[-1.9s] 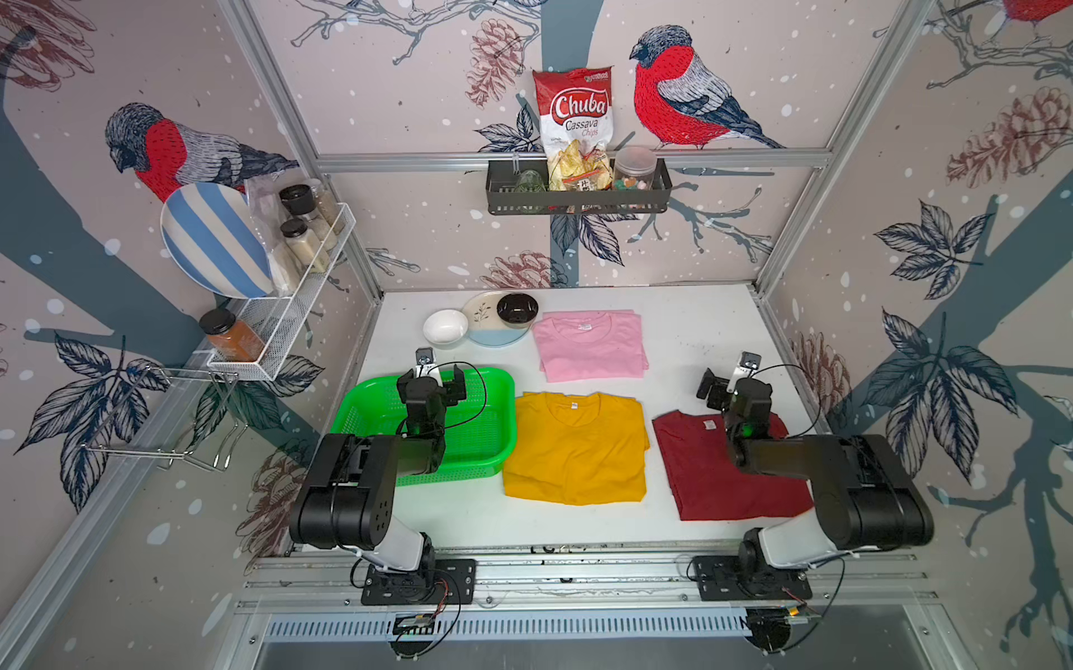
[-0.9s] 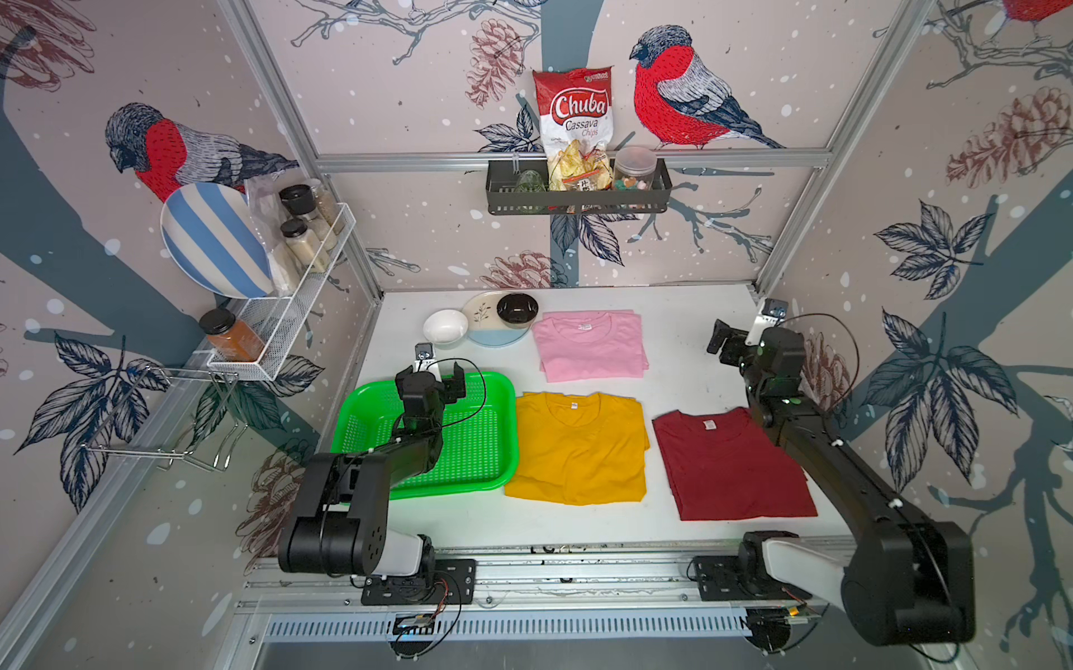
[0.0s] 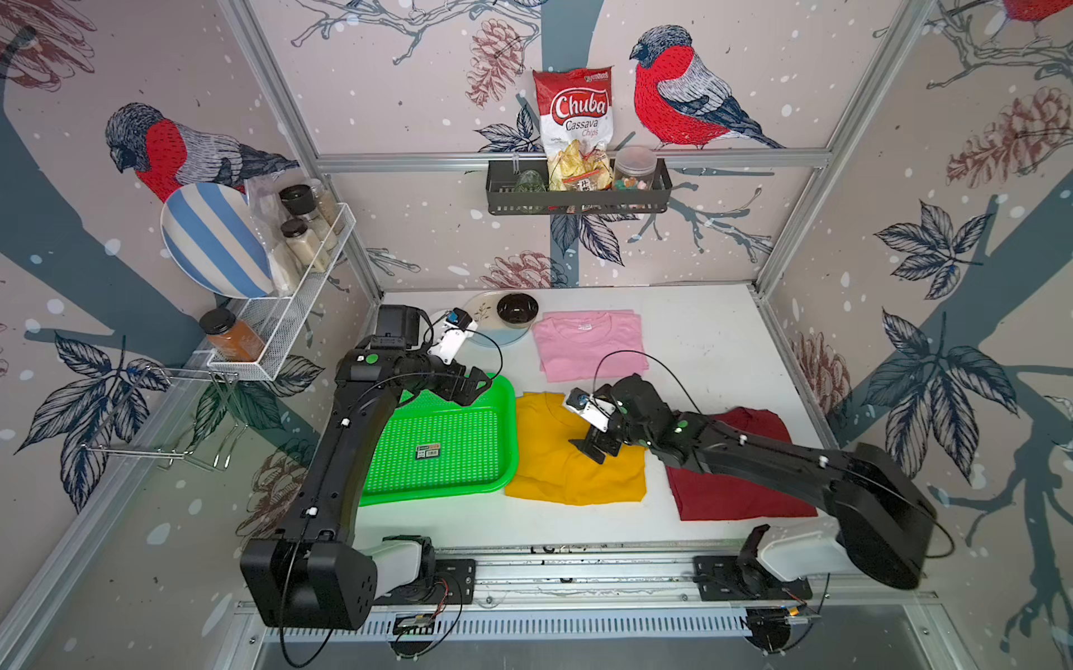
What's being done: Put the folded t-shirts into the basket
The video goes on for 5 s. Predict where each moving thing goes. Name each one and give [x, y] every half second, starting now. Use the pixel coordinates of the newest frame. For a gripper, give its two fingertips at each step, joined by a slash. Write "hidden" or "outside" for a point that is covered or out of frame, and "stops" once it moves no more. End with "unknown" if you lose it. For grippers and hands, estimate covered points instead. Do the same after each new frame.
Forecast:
green plastic basket: [424, 435] [406, 441] stops
robot's left gripper: [455, 364]/[489, 382] [447, 386]/[481, 407] [465, 374]/[495, 398] [515, 361]/[530, 394] [537, 362]/[542, 398] [575, 355]/[573, 392] [617, 366]/[612, 400] [622, 388]/[616, 406] [617, 403]/[616, 405] [616, 405]/[616, 406] [620, 395]/[616, 407]
robot's right gripper: [571, 440]/[589, 399] [502, 448]/[510, 406] [551, 420]/[566, 382] [623, 390]/[649, 387] [618, 402]/[633, 404] [621, 401]/[622, 401] [626, 402]/[627, 401] [627, 392]/[628, 391] [637, 394]/[657, 389] [614, 417]/[626, 410] [621, 412]/[623, 410]

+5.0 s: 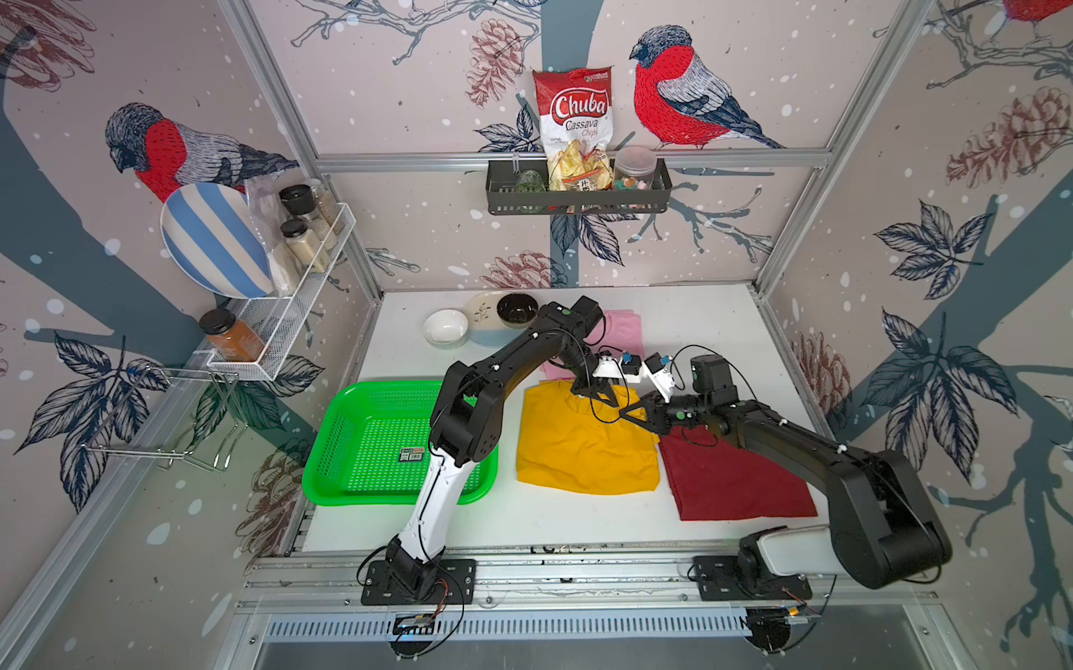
yellow folded t-shirt: [587, 437] [590, 435] [592, 441] [592, 446] [593, 446] [596, 446] [600, 446] [594, 424] [565, 397] [496, 385] [434, 404]
robot's left gripper: [620, 397]/[616, 406] [591, 377]/[575, 410] [571, 383]/[550, 412] [568, 382]/[550, 409] [587, 374]/[566, 403] [591, 397]/[576, 411] [567, 398]/[565, 400] [558, 384]/[556, 386] [509, 357]/[508, 360] [424, 339]/[424, 342] [358, 374]/[359, 377]
robot's right gripper: [620, 414]/[622, 410] [622, 406]/[623, 405] [617, 416]/[618, 414] [619, 422]/[620, 420] [621, 425]/[622, 423] [623, 429]/[624, 427] [632, 424]/[633, 422] [633, 414]/[634, 412] [606, 389]/[607, 386] [526, 384]/[526, 382] [466, 399]/[468, 397]

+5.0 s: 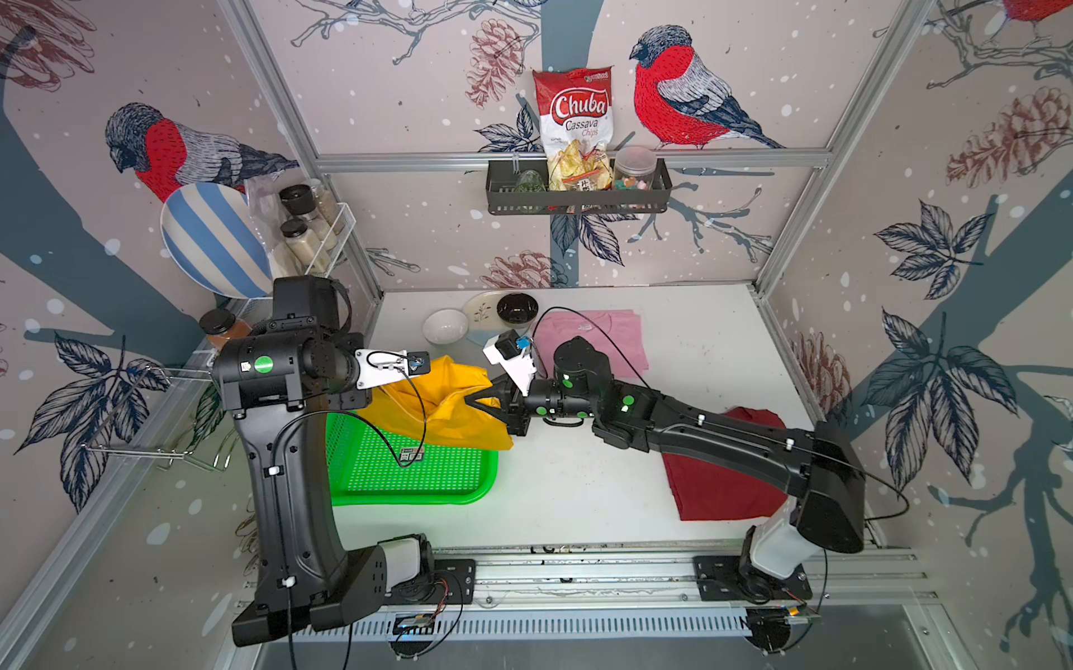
green plastic basket: [402, 441] [402, 441] [408, 441] [481, 449] [540, 472] [550, 477] stops
yellow folded t-shirt: [434, 404] [421, 441] [426, 443] [493, 455] [555, 468] [559, 444] [553, 461] [552, 471] [555, 457] [551, 492] [557, 504]
robot's left gripper: [358, 374]/[359, 377] [372, 438]/[372, 441] [406, 427]/[406, 429] [449, 430]/[449, 432] [521, 439]/[521, 441] [495, 415]/[495, 419] [483, 407]/[483, 410] [497, 443]/[497, 446] [513, 416]/[513, 418] [501, 425]/[500, 429] [497, 456]/[496, 459]
robot's right gripper: [466, 399]/[468, 397] [458, 405]/[460, 405] [474, 411]/[476, 411] [541, 419]/[543, 419] [603, 440]/[605, 440] [599, 435]/[600, 433] [577, 460]/[578, 458] [597, 443]/[599, 443] [597, 432]/[599, 432] [586, 470]/[587, 469] [598, 483]/[599, 482]

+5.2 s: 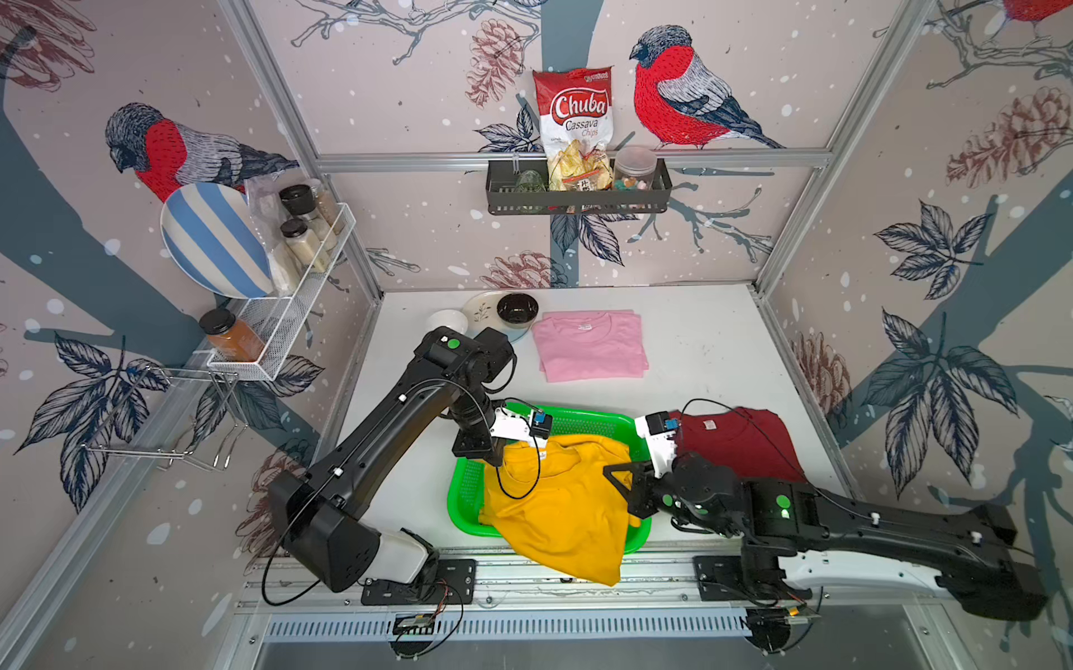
green plastic basket: [550, 477] [550, 477] [550, 477] [552, 477] [552, 477] [547, 472] [522, 449] stops
yellow folded t-shirt: [562, 502] [562, 481] [557, 481] [558, 479] [558, 479] [552, 473] [525, 451] stops
robot's left gripper: [498, 461]/[497, 463] [507, 448]/[506, 450] [511, 431]/[511, 434] [513, 386]/[512, 426] [496, 366]/[510, 402] [475, 365]/[497, 397] [443, 377]/[471, 405] [443, 358]/[473, 385] [455, 364]/[482, 394] [530, 323]/[556, 355] [629, 349]/[654, 379]
robot's right gripper: [606, 469]/[607, 469] [614, 449]/[616, 449] [607, 449]/[612, 449] [605, 440]/[625, 443] [627, 431]/[655, 438] [635, 447]/[642, 448] [595, 410]/[604, 409] [576, 384]/[593, 381] [559, 423]/[579, 418] [689, 377]/[718, 395] [785, 402]/[815, 447]

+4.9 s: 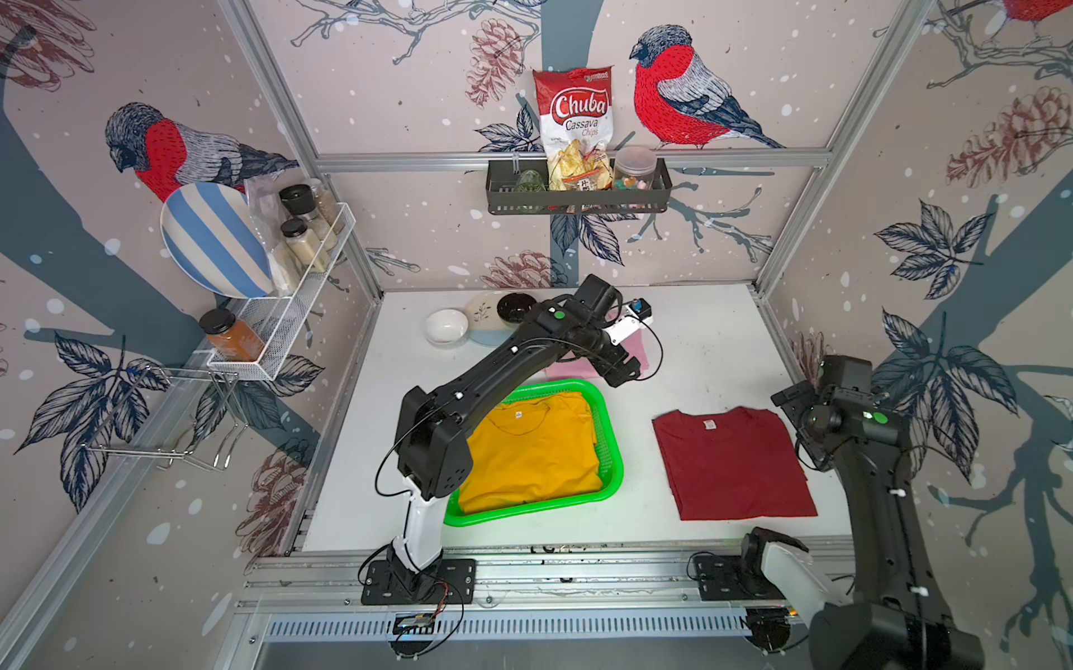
dark red folded t-shirt: [733, 466] [733, 466] [733, 466] [733, 466] [731, 466] [730, 466] [728, 467] [724, 470] [712, 475] stops
robot's left gripper: [613, 344]/[638, 375] [668, 382]/[688, 405] [652, 419]/[673, 437] [659, 420]/[675, 432] [660, 423]/[674, 433] [660, 424]/[671, 432] [656, 427]/[666, 435] [655, 439]/[657, 440] [643, 446]/[644, 447] [647, 443]/[648, 444] [655, 452]/[655, 453]
robot's right gripper: [786, 402]/[816, 448] [774, 408]/[803, 448] [766, 413]/[797, 451] [766, 409]/[798, 446] [765, 410]/[796, 445] [761, 412]/[792, 446] [762, 411]/[793, 445] [752, 413]/[782, 447] [730, 405]/[752, 437] [708, 402]/[728, 432] [707, 409]/[723, 435]

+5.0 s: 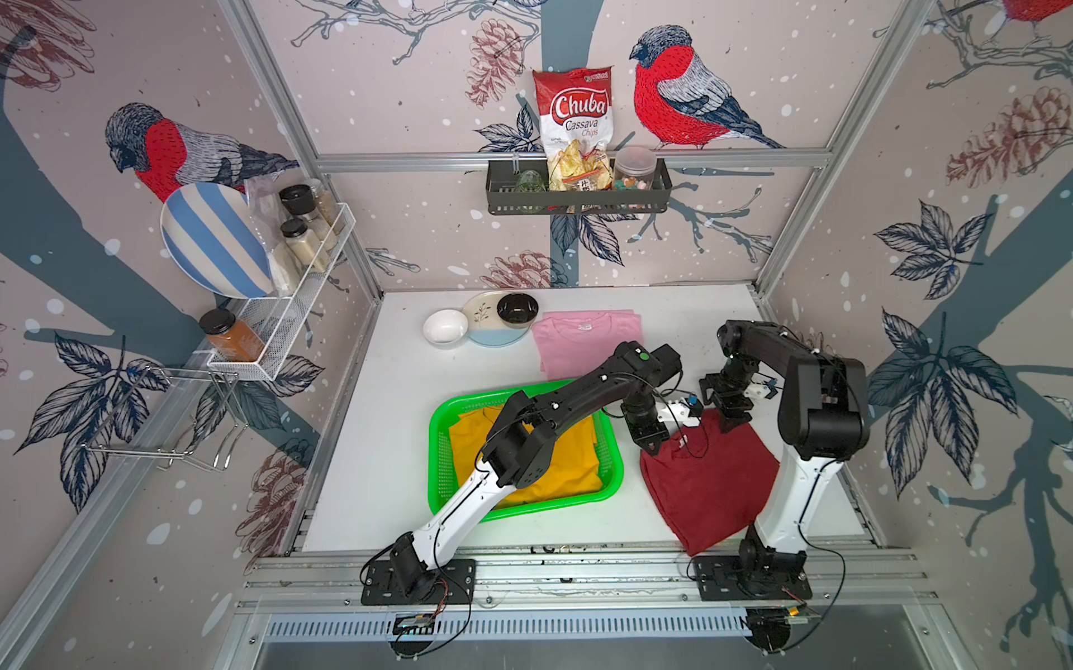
green plastic basket: [525, 451] [525, 451] [525, 451] [520, 451] [503, 454] [501, 454] [501, 454] [543, 451] [634, 446] [660, 443] [662, 442]
yellow folded t-shirt: [525, 452] [525, 452] [525, 452] [521, 453] [506, 456] [505, 456] [505, 456] [545, 452] [631, 445] [657, 441] [659, 441]
dark red folded t-shirt: [709, 479] [709, 479] [706, 472] [677, 445] [640, 428] [604, 458] [553, 481] [581, 481] [666, 475] [672, 471] [662, 468]
robot's left gripper: [655, 453]/[655, 454] [655, 451]/[656, 452] [651, 447]/[652, 448] [624, 421]/[624, 422] [596, 429]/[596, 431] [536, 438]/[537, 440] [470, 467]/[471, 468] [496, 455]/[497, 456] [596, 449]/[597, 450] [614, 420]/[615, 422] [608, 399]/[608, 400]
robot's right gripper: [707, 409]/[723, 435] [708, 414]/[718, 430] [716, 413]/[719, 417] [711, 396]/[713, 398] [708, 382]/[709, 385] [643, 410]/[645, 413] [575, 424]/[577, 427] [567, 428]/[568, 430] [685, 433]/[687, 436] [723, 427]/[724, 430] [714, 452]/[715, 456]

